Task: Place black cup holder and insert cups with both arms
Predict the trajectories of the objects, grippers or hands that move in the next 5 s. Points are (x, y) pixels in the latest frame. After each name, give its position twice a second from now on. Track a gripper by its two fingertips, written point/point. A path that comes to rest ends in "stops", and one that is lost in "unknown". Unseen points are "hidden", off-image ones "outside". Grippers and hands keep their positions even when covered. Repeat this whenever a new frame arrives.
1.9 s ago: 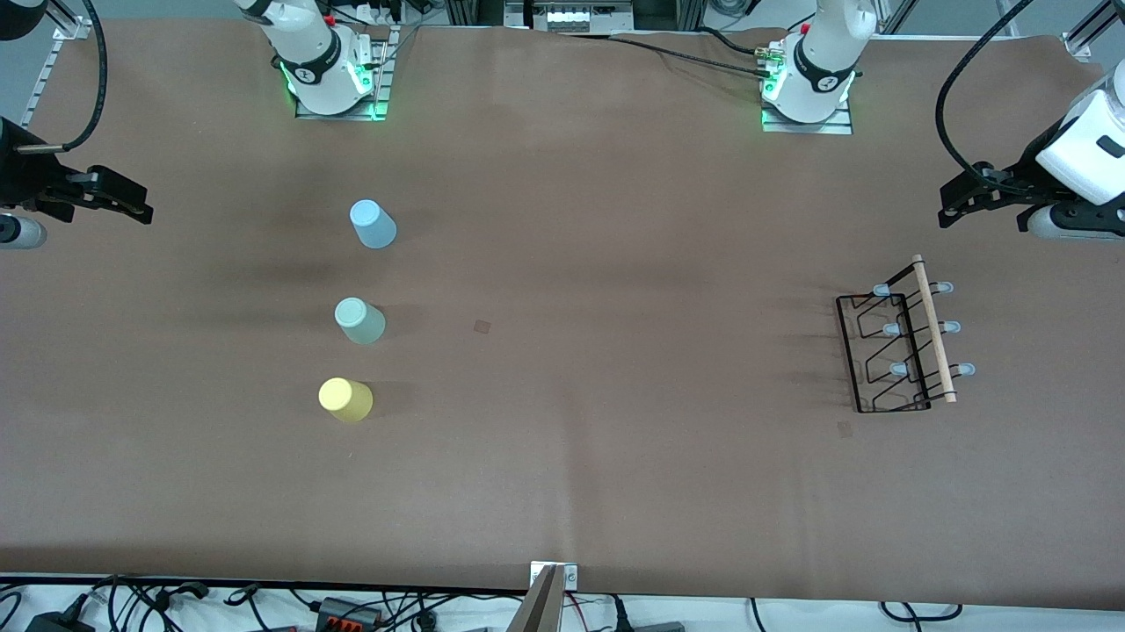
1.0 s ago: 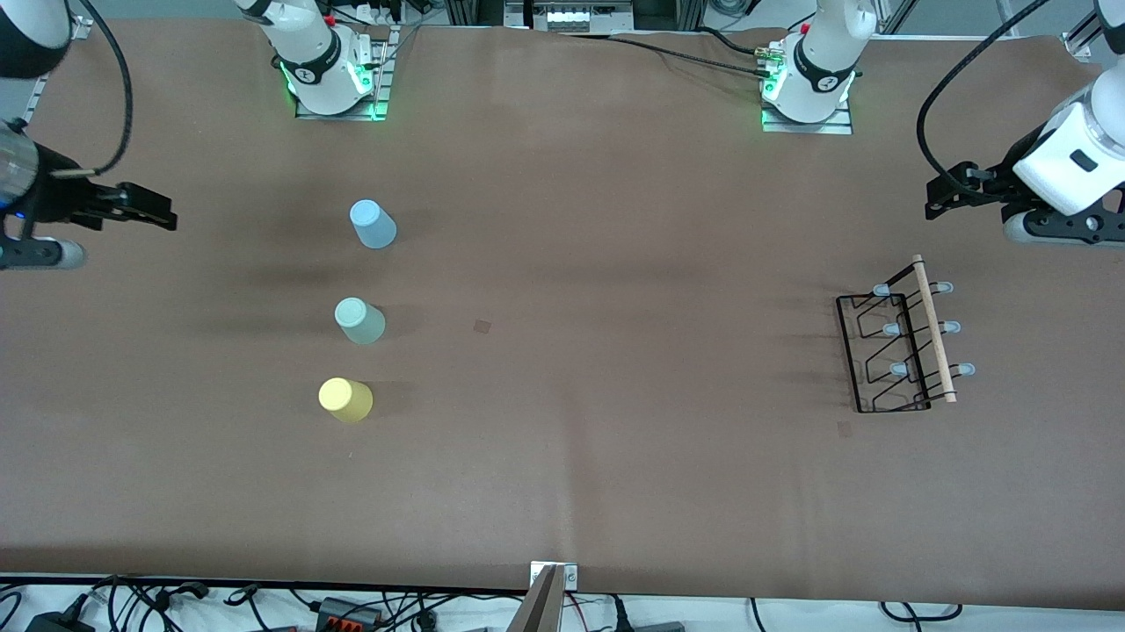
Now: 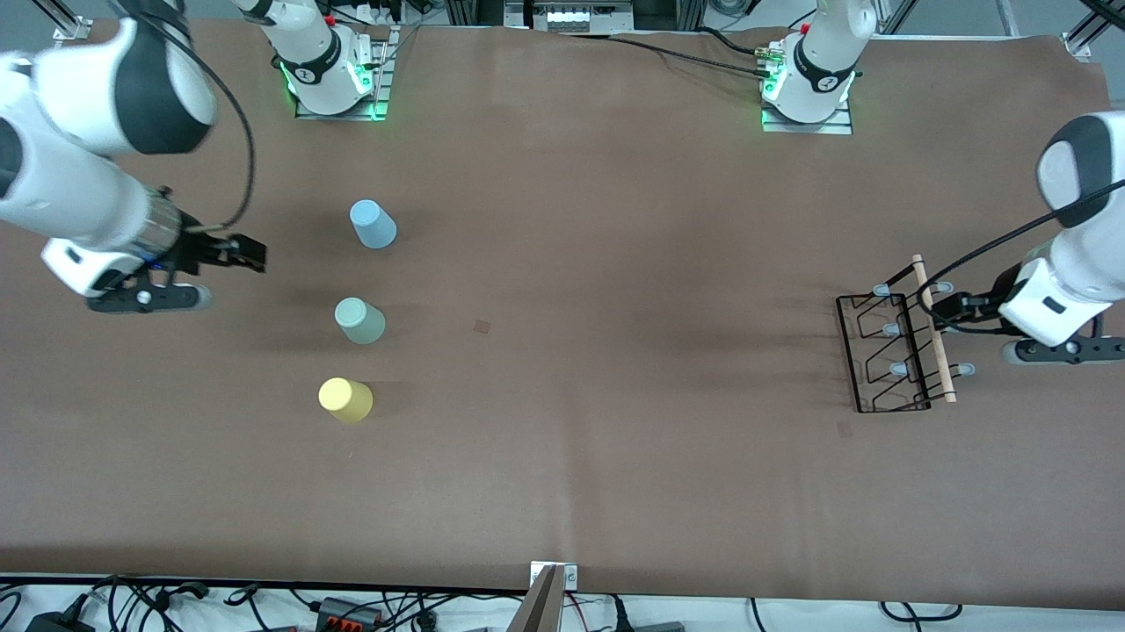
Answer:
black wire cup holder with wooden handle: (900, 339) (900, 339) (900, 339) (901, 339) (909, 341) (860, 337) (714, 314) (613, 292) (580, 293) stops
robot's left gripper: (938, 325)/(1000, 322) (916, 337)/(971, 336) (919, 340)/(958, 339) (929, 341)/(938, 341) (938, 344)/(947, 344) (893, 341)/(904, 343) (713, 298)/(724, 299) (616, 279)/(625, 279) (578, 282)/(587, 282) (570, 287)/(579, 287) (569, 289)/(578, 289)
robot's right gripper: (199, 269)/(259, 267) (280, 296)/(332, 300) (288, 301)/(338, 306) (296, 307)/(345, 312) (298, 309)/(347, 314) (313, 321)/(359, 325) (324, 316)/(368, 320) (331, 315)/(374, 318) (339, 317)/(370, 319) stops

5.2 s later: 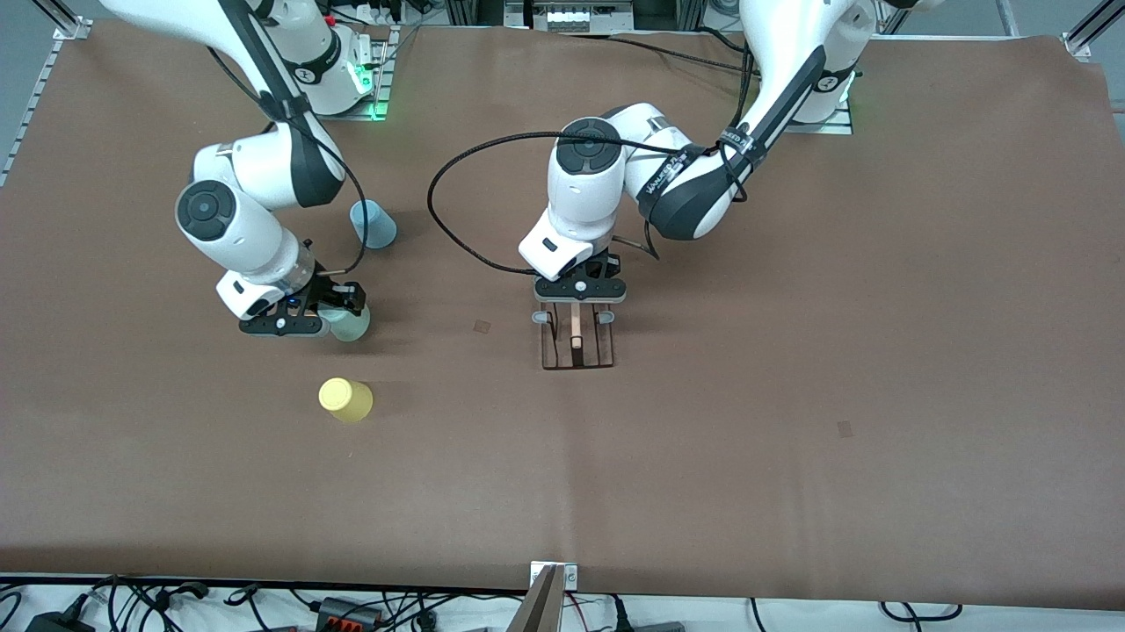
pale green cup: (346, 320) (332, 308) (360, 295) (459, 254) (513, 224) (532, 226) (539, 233) (540, 245) stops
robot's left gripper: (569, 289)/(577, 289) (556, 289)/(585, 289) (579, 277)/(636, 282) (734, 281)/(799, 294) (880, 268)/(951, 278) (950, 252)/(1022, 263) (948, 227)/(1018, 236) (940, 224)/(1009, 229) stops
robot's right gripper: (323, 312)/(356, 312) (300, 297)/(336, 297) (328, 288)/(365, 290) (441, 241)/(478, 245) (497, 202)/(533, 207) (514, 212)/(549, 217) (518, 220)/(553, 224) (516, 224)/(559, 229) (477, 235)/(529, 240) (335, 305)/(389, 303) (310, 379)/(359, 374)

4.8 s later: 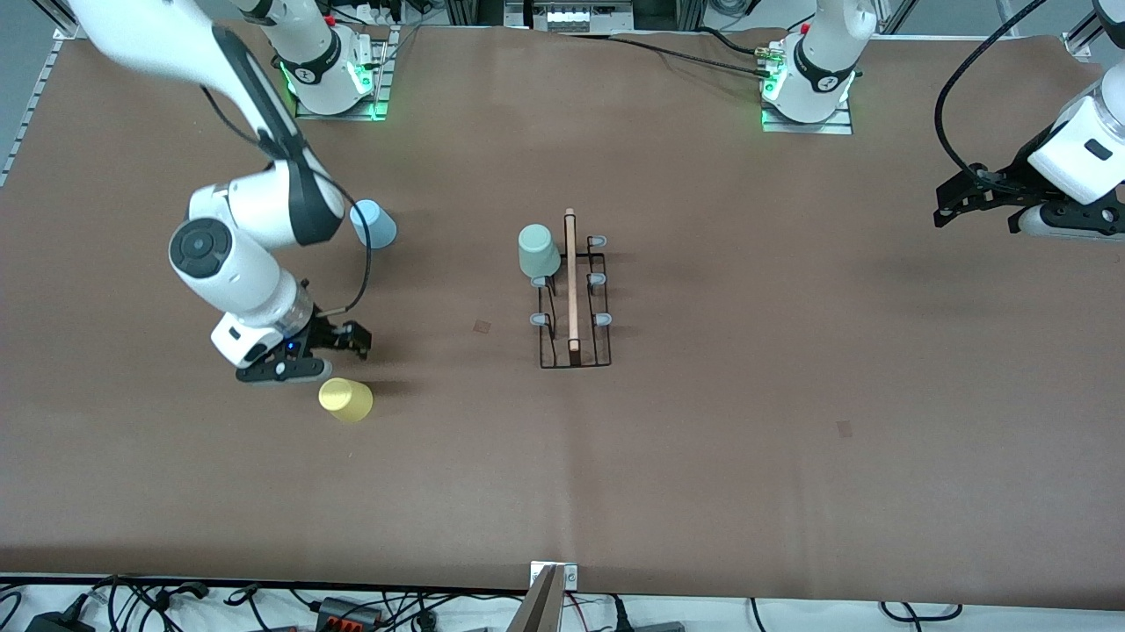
yellow cup: (346, 400) (346, 400) (346, 400) (345, 402) (339, 375) (427, 321) (467, 317) (506, 314) (539, 312) (536, 322) (537, 326)
robot's right gripper: (311, 361)/(361, 356) (313, 398)/(361, 392) (318, 398)/(366, 393) (322, 403)/(356, 398) (305, 372)/(342, 367) (414, 307)/(453, 309) (504, 286)/(541, 290) (515, 299)/(551, 303) (518, 314)/(554, 316) (518, 315)/(554, 318) (508, 315)/(559, 318)

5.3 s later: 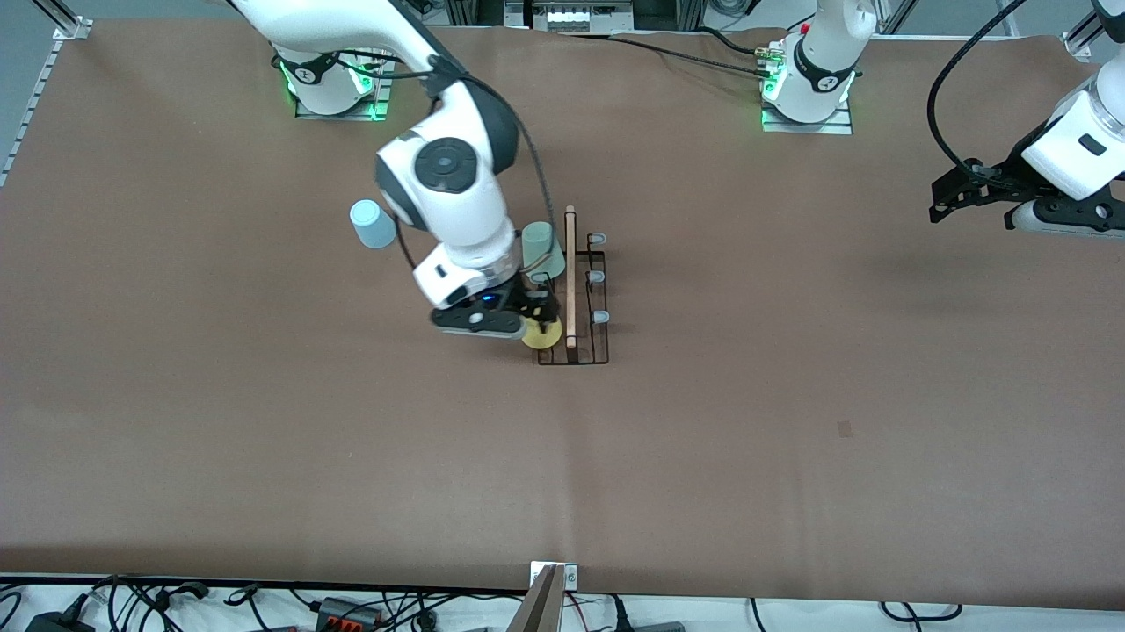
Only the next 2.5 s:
robot's right gripper: (488, 324)/(540, 329) (341, 316)/(400, 319) (142, 260)/(209, 269) (95, 227)/(166, 234) stops

